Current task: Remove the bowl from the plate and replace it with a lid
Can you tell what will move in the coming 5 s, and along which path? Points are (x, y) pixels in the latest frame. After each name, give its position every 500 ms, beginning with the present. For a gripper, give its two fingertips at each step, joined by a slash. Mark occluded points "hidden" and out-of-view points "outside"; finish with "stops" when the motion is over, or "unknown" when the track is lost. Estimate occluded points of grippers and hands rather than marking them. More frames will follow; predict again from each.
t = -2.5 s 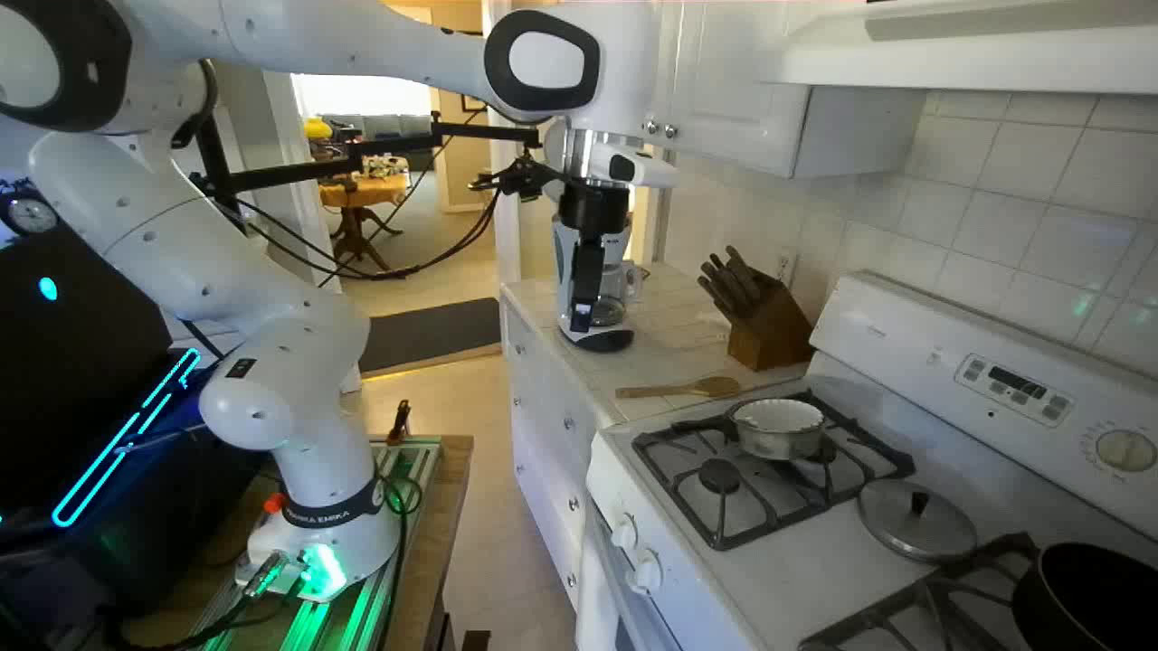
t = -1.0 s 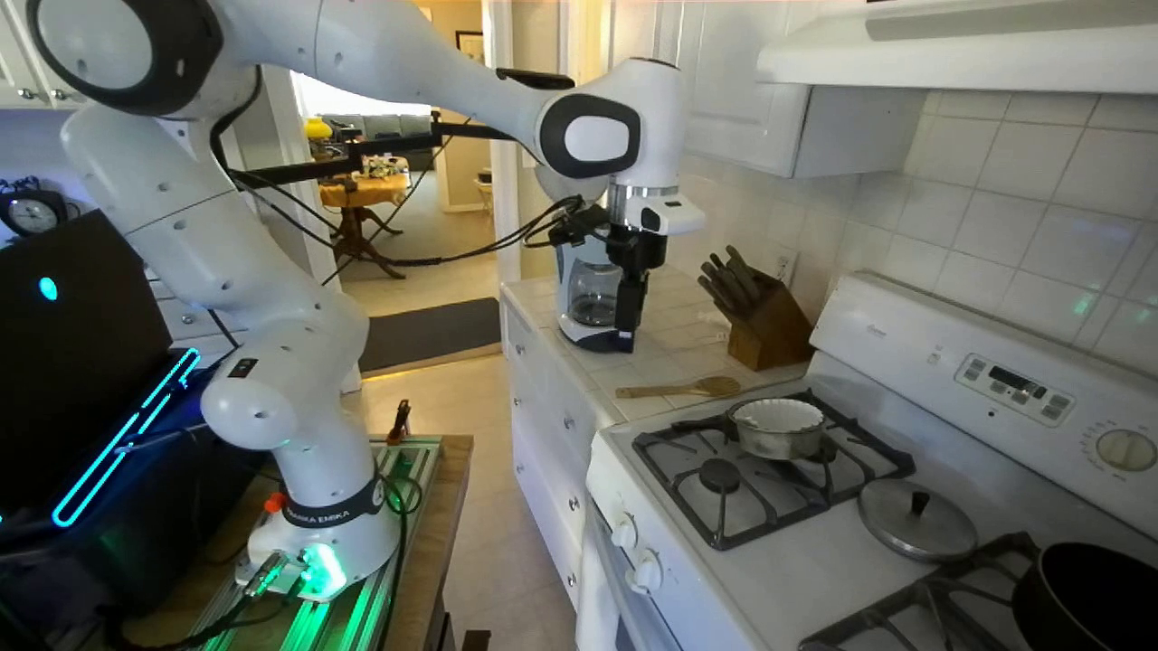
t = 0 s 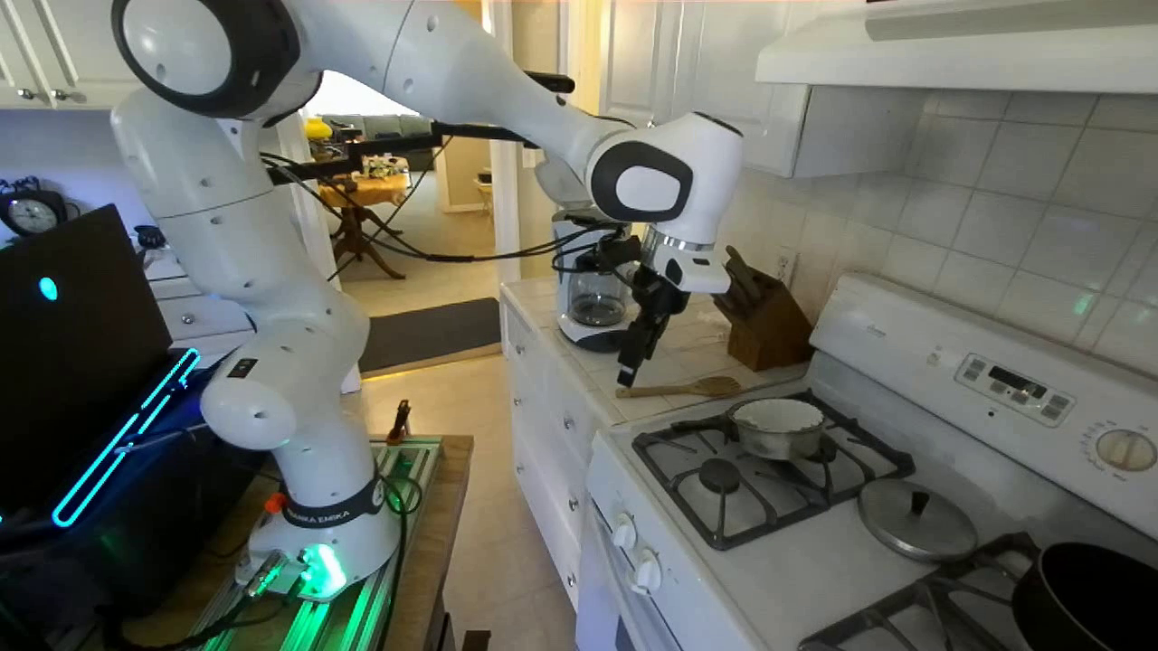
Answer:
gripper: (627, 385)/(645, 361) (638, 400)/(661, 369) (656, 423)/(667, 382) (671, 439)/(663, 396) (676, 444)/(668, 402) (676, 436)/(668, 393) (690, 440)/(680, 398) (696, 429)/(685, 392) (710, 439)/(697, 401) (700, 441)/(692, 418) (703, 436)/(700, 426)

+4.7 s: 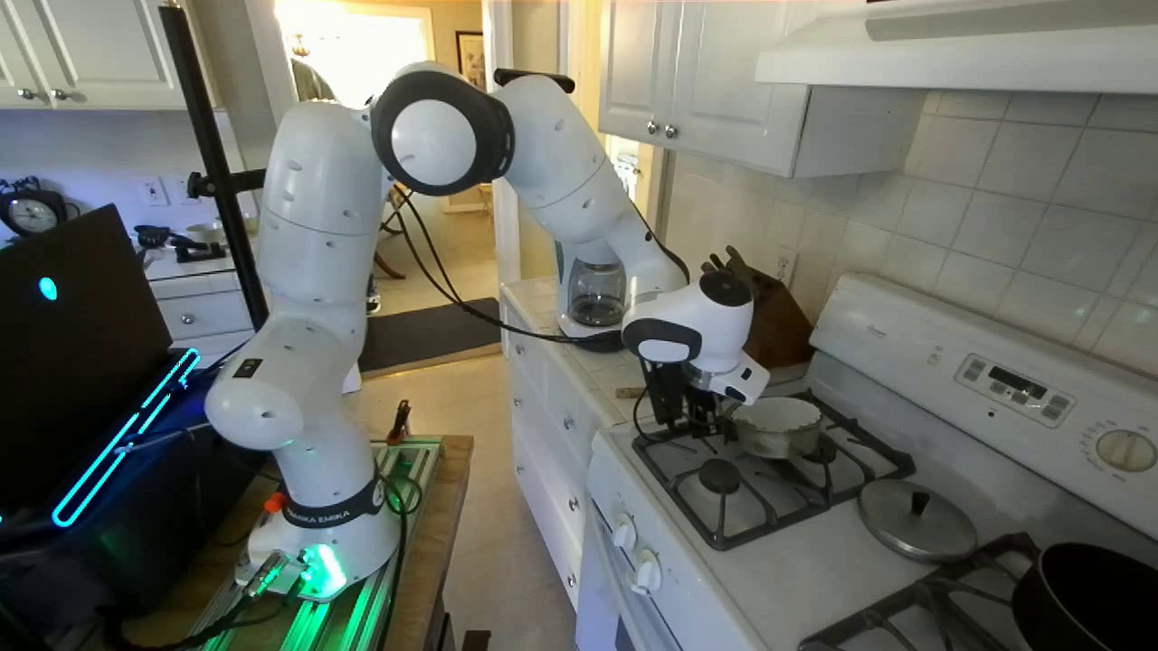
small metal saucepan with black handle: (773, 429) (788, 421) (799, 415) (796, 425) (797, 422) (801, 422) (806, 430) (811, 433) (816, 434) (811, 424) (809, 423)
white fluted paper bowl: (778, 420) (795, 412) (806, 407) (806, 419) (806, 417) (810, 417) (815, 425) (820, 427) (825, 428) (820, 417) (817, 415)
gripper: (698, 438)/(693, 424) (710, 434)/(706, 424) (719, 417)/(718, 406) (715, 411)/(715, 400) (728, 397)/(730, 386) (727, 400)/(729, 389) (738, 423)/(741, 413) (742, 421)/(744, 411) (752, 422)/(755, 411) (744, 408)/(746, 398) (746, 411)/(749, 394)

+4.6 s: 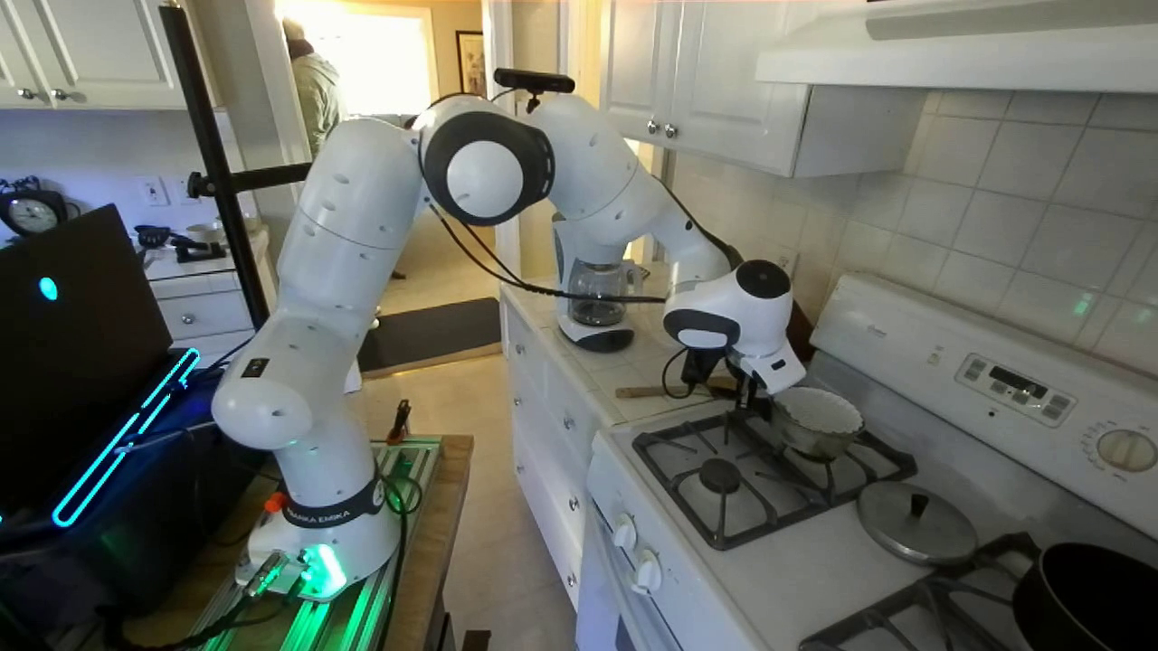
gripper: (744, 407)/(746, 397) (748, 414)/(751, 393) (759, 429)/(766, 388) (781, 421)/(773, 382) (781, 402)/(770, 369) (794, 399)/(783, 366) (804, 404)/(792, 371) (830, 419)/(812, 386) (849, 420)/(826, 388) (849, 431)/(826, 399) (847, 433)/(824, 402)

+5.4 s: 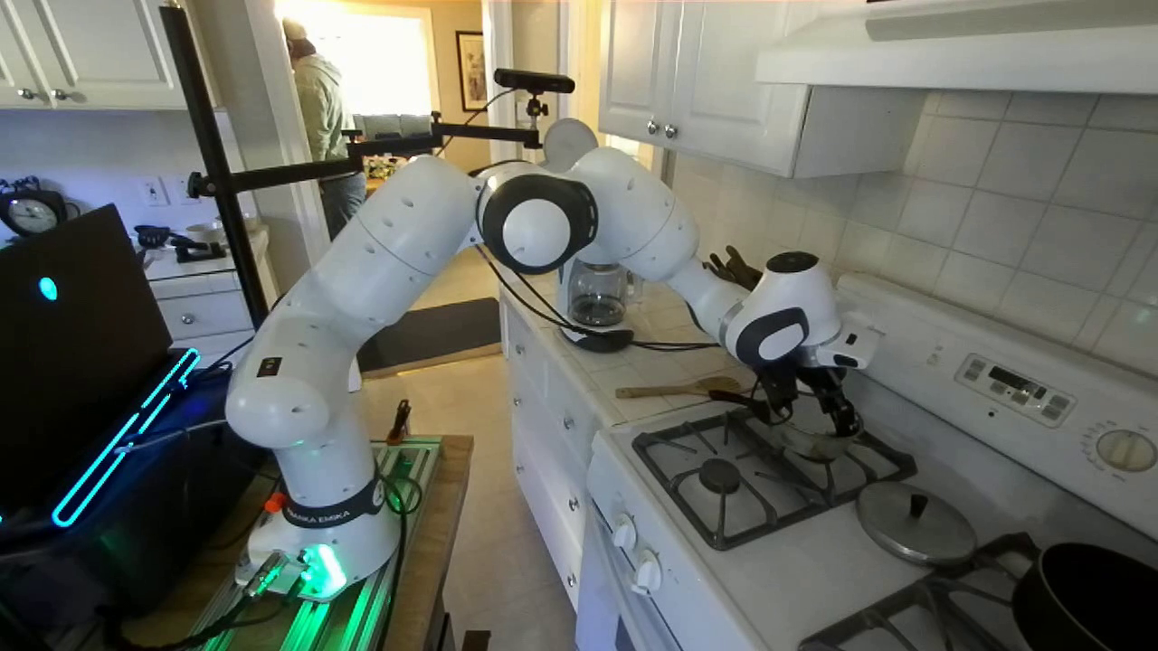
white fluted paper bowl: (816, 418) (815, 417) (815, 413) (826, 398) (835, 377) (806, 365) (770, 357) (724, 354) (718, 356) (710, 361) (706, 363)
gripper: (843, 431)/(829, 411) (841, 423)/(839, 420) (841, 421)/(841, 421) (870, 399)/(869, 399) (880, 379)/(880, 379) (837, 364)/(837, 364) (789, 371)/(789, 371) (750, 367)/(750, 367) (746, 363)/(746, 362) (736, 364)/(735, 362) (755, 379)/(753, 358)

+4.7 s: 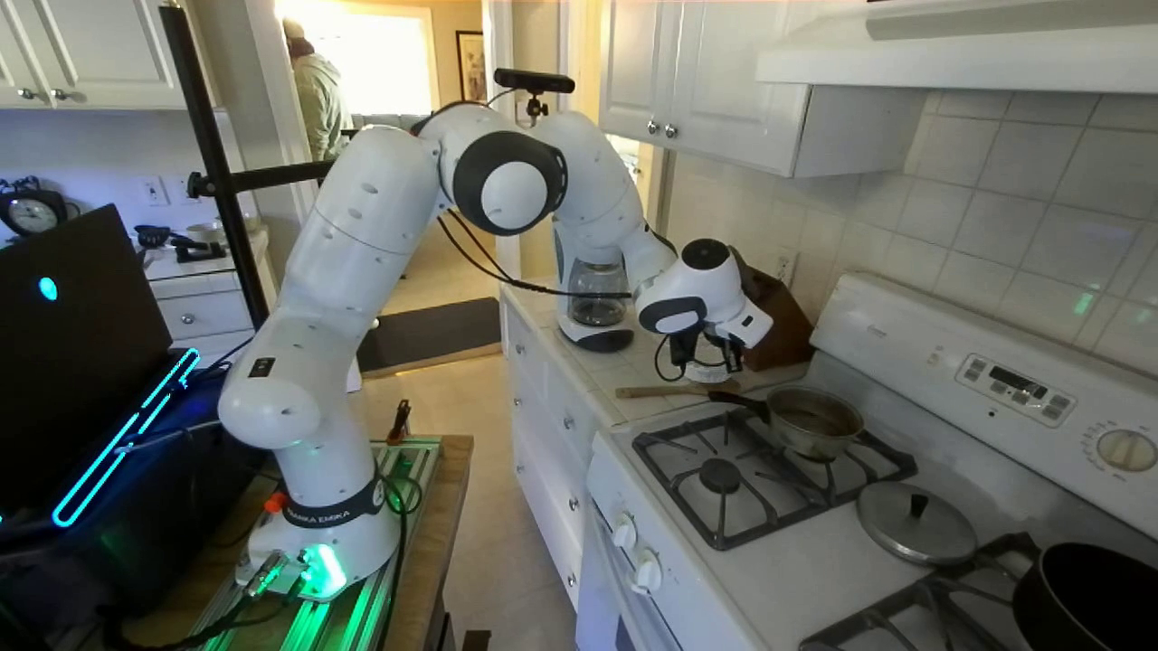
silver lid with black knob: (916, 521) (916, 521) (916, 521) (916, 521) (916, 521) (916, 521) (916, 521) (916, 521) (917, 519) (930, 505) (958, 458)
gripper: (737, 371)/(735, 360) (785, 382)/(782, 350) (864, 403)/(858, 360) (916, 446)/(904, 407) (903, 497)/(895, 462) (916, 512)/(910, 478) (918, 511)/(912, 477) (926, 519)/(922, 491) (928, 515)/(927, 505) (938, 502)/(937, 493) (975, 450)/(973, 441)

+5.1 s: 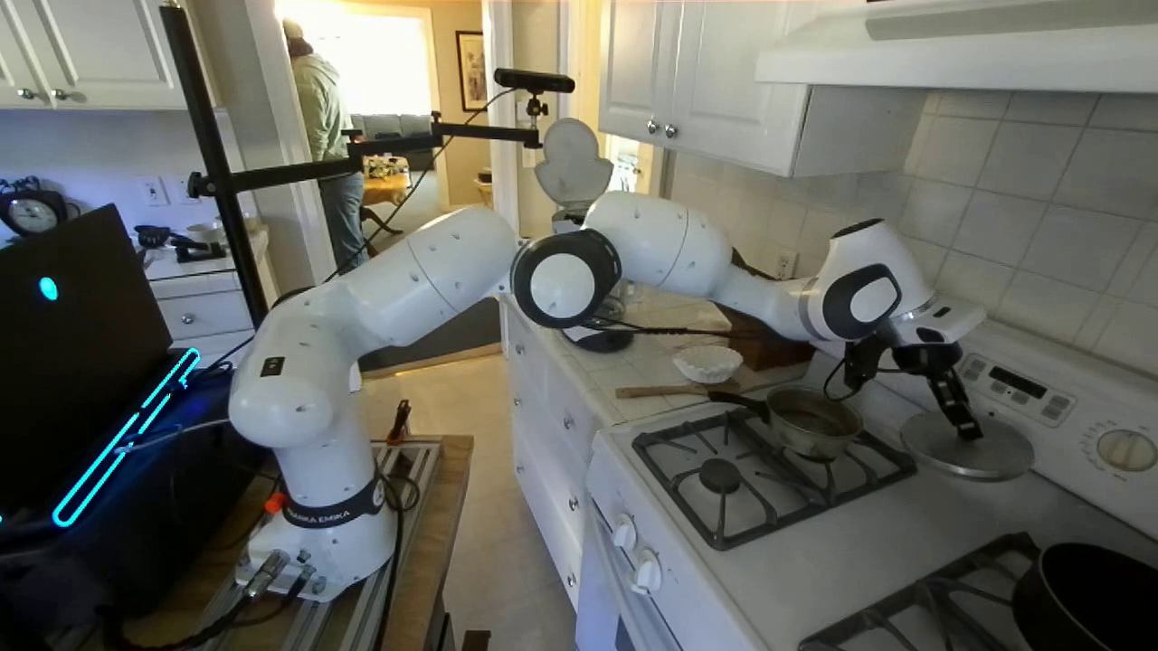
silver lid with black knob: (966, 443) (927, 386) (881, 381) (842, 387) (824, 393) (815, 394) (814, 397) (816, 401) (818, 403) (819, 407) (820, 412)
gripper: (976, 435)/(972, 426) (940, 378)/(935, 370) (893, 372)/(889, 365) (853, 381)/(850, 373) (834, 387)/(830, 379) (823, 383)/(820, 376) (823, 391)/(820, 384) (828, 392)/(825, 385) (829, 396)/(825, 388) (825, 399)/(821, 392) (824, 404)/(818, 392)

